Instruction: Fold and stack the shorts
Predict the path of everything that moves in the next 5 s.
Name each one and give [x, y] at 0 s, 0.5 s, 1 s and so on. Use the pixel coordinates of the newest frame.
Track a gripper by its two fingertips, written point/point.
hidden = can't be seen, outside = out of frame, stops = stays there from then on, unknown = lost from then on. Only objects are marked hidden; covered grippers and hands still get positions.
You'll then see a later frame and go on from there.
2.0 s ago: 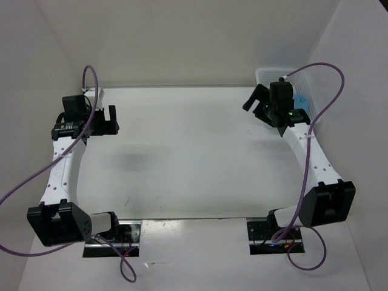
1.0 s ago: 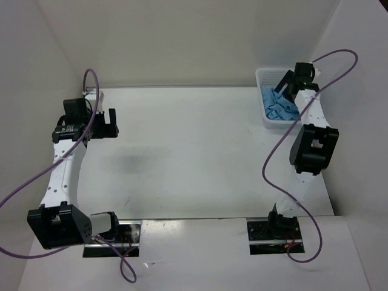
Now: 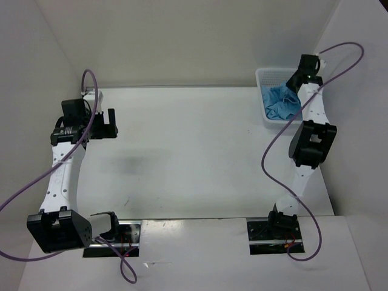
light blue drawstring shorts: [284, 102] [258, 55] [174, 118] [169, 143] [169, 144] [169, 144] [171, 143] [170, 142] [186, 114] [194, 115] [196, 155]
robot's left gripper: [95, 131]/[117, 130] [101, 124]/[122, 124] [100, 124]/[120, 124] [109, 145]/[128, 144] [139, 172]/[154, 175] [134, 179]/[147, 183] [144, 172]/[144, 172] [138, 150]/[138, 150] [114, 108]/[114, 108] [87, 99]/[87, 99] [137, 103]/[137, 103]
robot's right gripper: [291, 87]/[292, 88] [241, 18]/[243, 17] [211, 62]/[214, 61] [222, 116]/[238, 121] [205, 130]/[219, 133] [207, 131]/[220, 134] [209, 133]/[217, 136] [214, 128]/[214, 128] [244, 78]/[244, 78] [287, 74]/[287, 74] [242, 83]/[242, 83]

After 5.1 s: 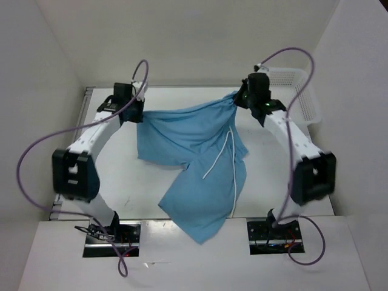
light blue drawstring shorts: [196, 162] [201, 159] [201, 159] [201, 159] [198, 156] [192, 152] [192, 152] [193, 152] [197, 153] [203, 155] [205, 158]
robot's left gripper: [141, 117]/[142, 117] [132, 115]/[149, 117] [145, 115]/[156, 117] [155, 122]/[155, 122] [142, 117]/[142, 117] [121, 117]/[128, 117] [117, 115]/[134, 115] [141, 122]/[157, 125] [148, 127]/[163, 131] [156, 130]/[170, 135] [166, 151]/[180, 160]
robot's right gripper: [235, 97]/[235, 97] [219, 96]/[235, 103] [224, 100]/[239, 107] [230, 107]/[231, 108] [220, 94]/[220, 94] [198, 96]/[214, 101] [210, 96]/[227, 100] [229, 119]/[244, 122] [212, 117]/[225, 121] [240, 129]/[249, 136] [231, 130]/[244, 138]

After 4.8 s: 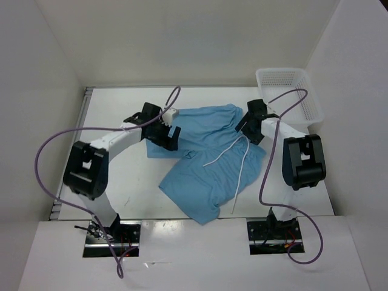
light blue drawstring shorts: [205, 158] [205, 158] [204, 157] [192, 151] [187, 149] stops
robot's left gripper: [162, 141]/[177, 148] [177, 185]/[182, 191] [168, 177]/[170, 178] [154, 157]/[156, 157] [134, 136]/[151, 139] [134, 102]/[150, 104] [142, 90]/[156, 92] [144, 104]/[157, 105] [154, 103]/[154, 103] [149, 88]/[149, 88] [139, 101]/[139, 101]
robot's right gripper: [239, 132]/[250, 141] [228, 125]/[243, 133] [228, 129]/[242, 137] [227, 131]/[241, 139] [223, 108]/[237, 116] [228, 106]/[242, 113] [230, 104]/[244, 111] [232, 107]/[246, 114] [232, 108]/[240, 113] [237, 110]/[237, 110] [238, 108]/[239, 109]

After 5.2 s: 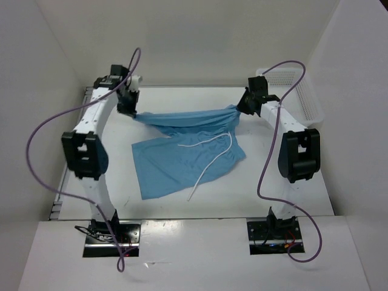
light blue drawstring shorts: [186, 151] [182, 154] [184, 161] [186, 167] [187, 171] [187, 171] [189, 168] [191, 147] [190, 132] stops
robot's left gripper: [134, 115]/[134, 115] [122, 129]/[122, 129] [124, 155]/[124, 155] [128, 182]/[128, 182] [122, 196]/[140, 200] [139, 173]/[154, 179] [157, 170]/[162, 172] [161, 143]/[165, 144] [145, 125]/[160, 128] [142, 141]/[157, 144] [154, 147]/[154, 147]
robot's right gripper: [238, 109]/[238, 109] [234, 113]/[235, 114] [239, 125]/[239, 125] [244, 155]/[244, 156] [243, 162]/[256, 176] [230, 146]/[241, 152] [221, 161]/[225, 162] [222, 135]/[226, 137] [214, 118]/[227, 124] [231, 123]/[245, 132] [235, 133]/[240, 136]

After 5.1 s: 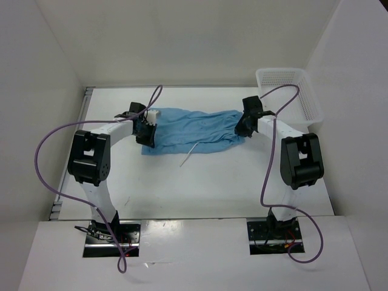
light blue drawstring shorts: [190, 132] [190, 132] [190, 132] [190, 133] [191, 133] [191, 133] [201, 130] [190, 131] [179, 132] stops
robot's left gripper: [154, 146]/[154, 146] [148, 123]/[148, 123] [138, 151]/[145, 152] [126, 137]/[145, 139] [126, 133]/[144, 136] [123, 134]/[141, 135] [117, 132]/[136, 133] [112, 135]/[131, 134] [110, 136]/[129, 136] [111, 140]/[129, 139] [118, 131]/[135, 130]
robot's right gripper: [237, 133]/[237, 133] [245, 119]/[245, 119] [235, 140]/[247, 145] [239, 125]/[255, 132] [235, 136]/[248, 142] [239, 137]/[239, 137] [250, 126]/[250, 127] [208, 114]/[208, 114] [183, 118]/[183, 118] [162, 125]/[177, 125] [150, 126]/[167, 121]

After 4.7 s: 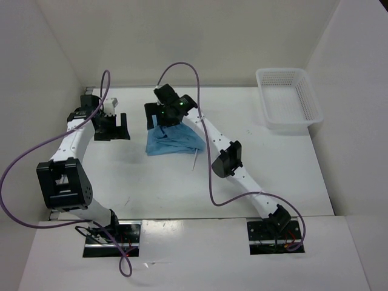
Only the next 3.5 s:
light blue drawstring shorts: [176, 132] [176, 132] [176, 132] [176, 132] [174, 130] [171, 130] [170, 131] [168, 133]
robot's left gripper: [111, 139]/[129, 138] [130, 117]/[147, 118] [160, 117]/[171, 120] [169, 123]/[169, 123] [164, 110]/[164, 110] [148, 127]/[148, 127] [135, 127]/[152, 129] [113, 119]/[134, 121]
robot's right gripper: [148, 130]/[165, 127] [164, 109]/[184, 106] [243, 114]/[262, 122] [249, 118]/[266, 128] [250, 118]/[267, 129] [248, 122]/[265, 132] [245, 122]/[262, 132] [237, 123]/[255, 132]

